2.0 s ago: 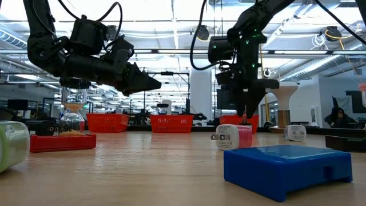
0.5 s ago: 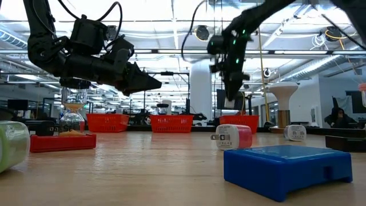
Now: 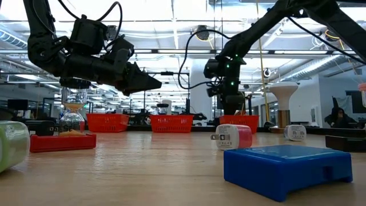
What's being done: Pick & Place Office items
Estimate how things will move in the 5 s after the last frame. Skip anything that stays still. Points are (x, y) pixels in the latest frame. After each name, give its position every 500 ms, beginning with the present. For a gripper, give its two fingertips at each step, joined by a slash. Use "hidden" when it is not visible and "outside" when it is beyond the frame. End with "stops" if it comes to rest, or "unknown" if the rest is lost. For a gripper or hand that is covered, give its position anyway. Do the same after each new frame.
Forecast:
robot's left gripper: (161, 86)/(161, 85) (161, 86)/(161, 85) (161, 86)/(161, 85) (161, 86)/(161, 85) (162, 83)/(162, 82) (168, 74)/(168, 74) (168, 70)/(168, 70) (179, 74)/(179, 74) (182, 73)/(182, 72) (166, 59)/(166, 58) (136, 42)/(137, 40)
robot's right gripper: (230, 120)/(228, 119) (230, 121)/(228, 119) (232, 121)/(229, 118) (224, 95)/(224, 94) (224, 84)/(224, 84) (226, 65)/(226, 65) (226, 61)/(226, 61) (221, 64)/(221, 64) (221, 65)/(221, 65) (228, 82)/(228, 82) (235, 71)/(235, 71)

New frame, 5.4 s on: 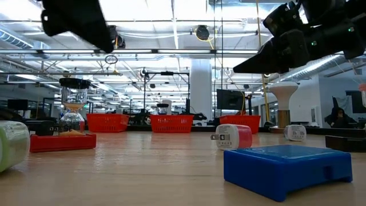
red stapler: (63, 143) (63, 143) (63, 143) (71, 133) (101, 88) (104, 91) (107, 95) hidden hidden hidden hidden
hourglass with orange sand: (73, 110) hidden hidden (85, 111) stops
robot's left gripper: (110, 51)/(111, 50) (77, 92)/(88, 87) (60, 132)/(73, 137) (65, 137)/(72, 139) (102, 88)/(110, 82) (117, 54)/(125, 50) (112, 89)/(120, 88) (113, 107)/(121, 105) (108, 122)/(116, 121) (107, 126)/(119, 125) (108, 117)/(119, 116)

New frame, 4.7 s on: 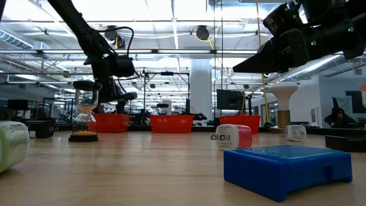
teal and white charger: (295, 133) (295, 133) (295, 133) (295, 133) (295, 133) (295, 133) (295, 133) (294, 133) (268, 132) (202, 130) (178, 129)
robot's left gripper: (107, 126)/(120, 124) (119, 107)/(123, 106) (130, 74)/(130, 73) (146, 49)/(146, 49) (152, 53)/(152, 53) (152, 54)/(152, 54) (151, 59)/(151, 59) (151, 60)/(151, 60) (151, 59)/(151, 59) (152, 59)/(152, 59) (151, 62)/(151, 62)
robot's right gripper: (235, 68)/(235, 68) (235, 69)/(235, 69) (234, 79)/(234, 79) (236, 92)/(236, 92) (257, 74)/(257, 74) (284, 79)/(283, 79) (322, 122)/(294, 119) (308, 134)/(287, 131) (262, 123)/(252, 120) (179, 120)/(180, 118) (177, 129)/(180, 127)

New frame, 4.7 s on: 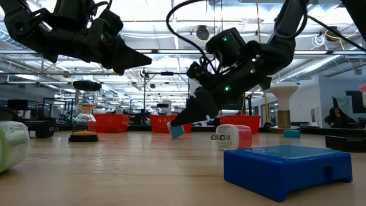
teal and white charger: (176, 129) (179, 130) (181, 130) (181, 130) (181, 130) (181, 130) (180, 130) (179, 129) (190, 129) stops
robot's left gripper: (151, 61)/(151, 61) (151, 62)/(150, 62) (129, 66)/(129, 65) (127, 70)/(127, 69) stops
robot's right gripper: (175, 126)/(176, 124) (178, 129)/(182, 126) (186, 108)/(189, 108) (196, 104)/(196, 104) (192, 104)/(192, 104) (195, 112)/(194, 112) (185, 110)/(178, 107) (189, 127)/(178, 123) (186, 128)/(180, 125) (187, 111)/(193, 110) (186, 117)/(196, 118)

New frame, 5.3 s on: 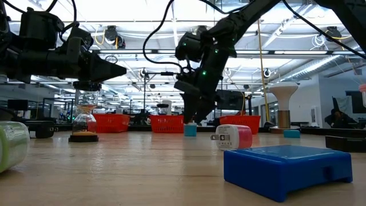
teal and white charger: (190, 129) (190, 123) (205, 110) (228, 102) (231, 110) hidden hidden hidden hidden hidden hidden
robot's right gripper: (187, 123)/(196, 123) (189, 127)/(195, 127) (200, 97)/(205, 98) (225, 102)/(232, 102) (228, 114)/(235, 114) (229, 120)/(236, 120) (225, 114)/(235, 113) (223, 79)/(226, 80) (229, 89)/(229, 88) (237, 114)/(233, 111) (240, 125)/(236, 122)

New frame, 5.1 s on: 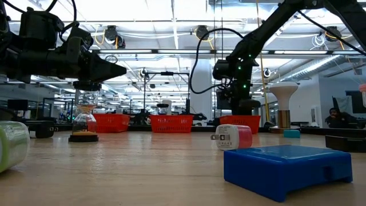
teal and white charger: hidden hidden hidden hidden (200, 98) (175, 99) (164, 116) (154, 123) (153, 126) (153, 127) (156, 129)
robot's left gripper: (127, 71)/(126, 70) (127, 71)/(126, 70) (127, 71)/(126, 70) (127, 71)/(126, 70) (127, 71)/(126, 70) (127, 69)/(127, 68) (124, 95)/(124, 94) (123, 107)/(123, 107) (134, 122)/(134, 122) (141, 130)/(141, 130) (141, 130)/(141, 130)
robot's right gripper: (239, 125)/(236, 122) (241, 125)/(237, 122) (241, 129)/(238, 127) (229, 107)/(228, 105) (197, 98)/(198, 97) (175, 101)/(177, 102) (166, 118)/(168, 119) (154, 126)/(156, 126) (153, 128)/(155, 128) (154, 131)/(155, 131) (154, 132)/(157, 132)

